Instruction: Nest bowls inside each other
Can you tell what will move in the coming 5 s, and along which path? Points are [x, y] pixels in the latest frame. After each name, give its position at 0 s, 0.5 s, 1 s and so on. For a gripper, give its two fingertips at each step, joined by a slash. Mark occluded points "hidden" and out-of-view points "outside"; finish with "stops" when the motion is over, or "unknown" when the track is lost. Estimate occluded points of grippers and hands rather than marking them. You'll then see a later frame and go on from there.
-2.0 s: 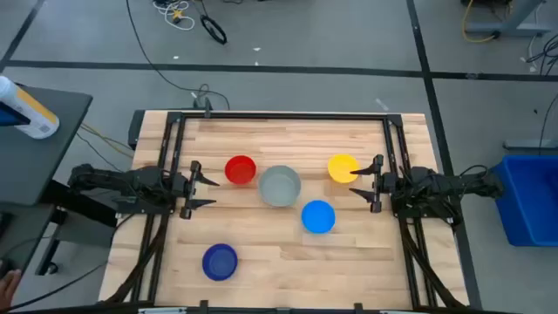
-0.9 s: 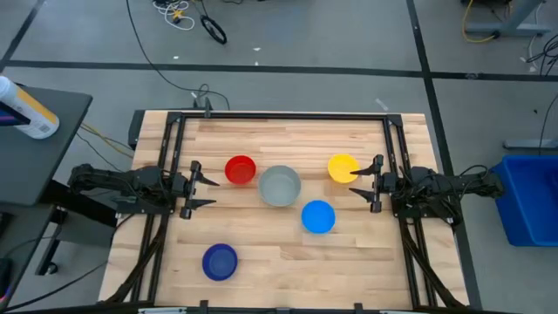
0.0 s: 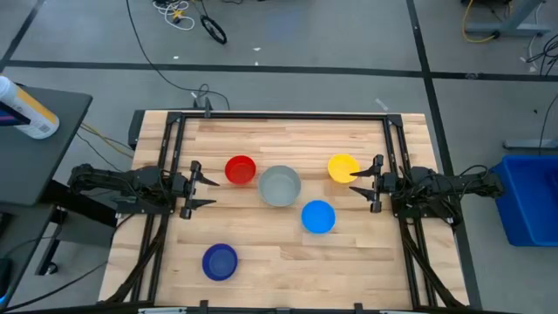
robot's left gripper: [220, 186]/[217, 201] [220, 186]/[217, 201] [219, 181]/[216, 196] [218, 180]/[216, 195] [218, 180]/[216, 194] [217, 172]/[217, 186] stops
robot's right gripper: [349, 187]/[350, 175] [349, 187]/[350, 176] [350, 184]/[350, 175] [348, 177]/[350, 170] [348, 178]/[349, 171] [347, 182]/[348, 175] [338, 190]/[339, 182] [320, 208]/[321, 195] [322, 206]/[325, 193] stops

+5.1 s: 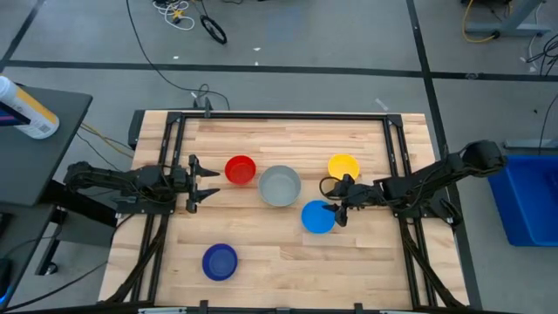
light blue bowl: [318, 217] [318, 217] [319, 217] [318, 216] [308, 204] [299, 194] [291, 190] [283, 186] stops
robot's right gripper: [323, 207]/[326, 195] [320, 208]/[323, 199] [321, 205]/[322, 202] [319, 202]/[319, 201] [311, 193]/[311, 193] [301, 174]/[301, 174] [284, 171]/[284, 171] [284, 170]/[284, 170] [283, 171]/[284, 168] [283, 174]/[285, 165] [290, 167]/[295, 157]

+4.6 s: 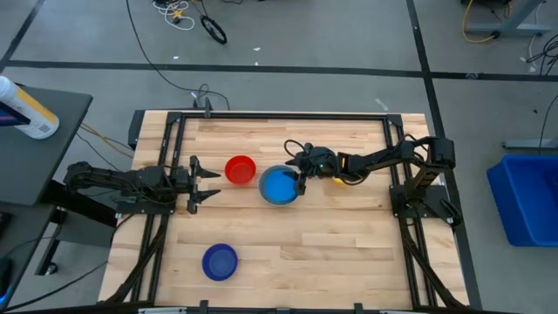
yellow bowl: [344, 168] [344, 168] [344, 168] [344, 168] [344, 168] [344, 168] [344, 168] [337, 167] [327, 163] [314, 162] [293, 171]
robot's right gripper: [284, 173]/[287, 164] [293, 164]/[297, 154] [315, 170]/[320, 161] [324, 174]/[329, 165] [330, 178]/[336, 169] [331, 180]/[336, 172] [333, 181]/[336, 176] [328, 176]/[328, 176] [319, 172]/[319, 172] [310, 173]/[310, 173] [288, 184]/[288, 184]

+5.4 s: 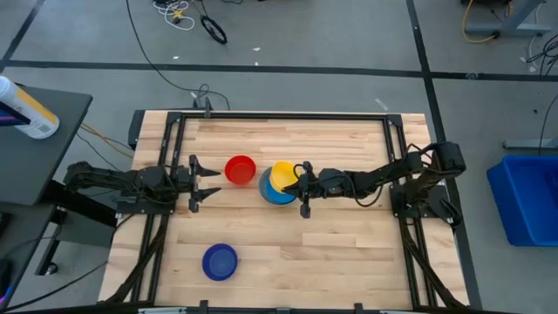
robot's right gripper: [283, 190]/[283, 190] [284, 194]/[284, 194] [284, 199]/[284, 199] [286, 199]/[286, 199] [285, 198]/[285, 198] [283, 200]/[283, 200] [282, 198]/[282, 198] [282, 199]/[282, 198] [281, 202]/[281, 190] [272, 196]/[272, 186] [272, 191]/[272, 180]

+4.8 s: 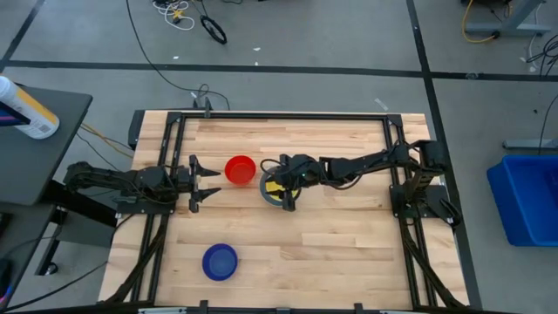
red bowl: [240, 170] [240, 170] [240, 170] [240, 170] [240, 170] [240, 170] [240, 170] [240, 170] [233, 167] [237, 161] [250, 157]
robot's left gripper: [221, 174]/[222, 188] [221, 173]/[222, 187] [221, 172]/[222, 186] [224, 170]/[226, 183] [229, 179]/[232, 190] [235, 180]/[238, 192] [237, 175]/[241, 187] [237, 177]/[240, 186] [236, 177]/[238, 182] [239, 176]/[239, 176] [252, 172]/[252, 172]
robot's right gripper: [268, 193]/[268, 182] [296, 184]/[295, 172] [326, 182]/[326, 172] [335, 189]/[335, 182] stops

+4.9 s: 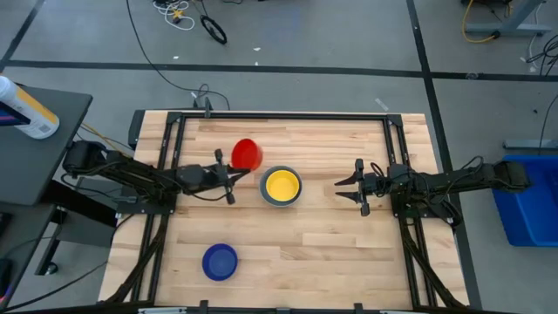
red bowl: [247, 155] [261, 164] [274, 173] [278, 180] [276, 183] [276, 184] [277, 187] [278, 187] stops
robot's left gripper: [250, 170]/[250, 170] [255, 183]/[255, 183] [277, 193]/[277, 193] [276, 194]/[276, 194] [274, 196]/[274, 197] [275, 195]/[274, 198] [276, 184]/[276, 196] [285, 185]/[285, 195] [284, 185]/[285, 194] [282, 187]/[283, 195] [287, 195]/[288, 203]

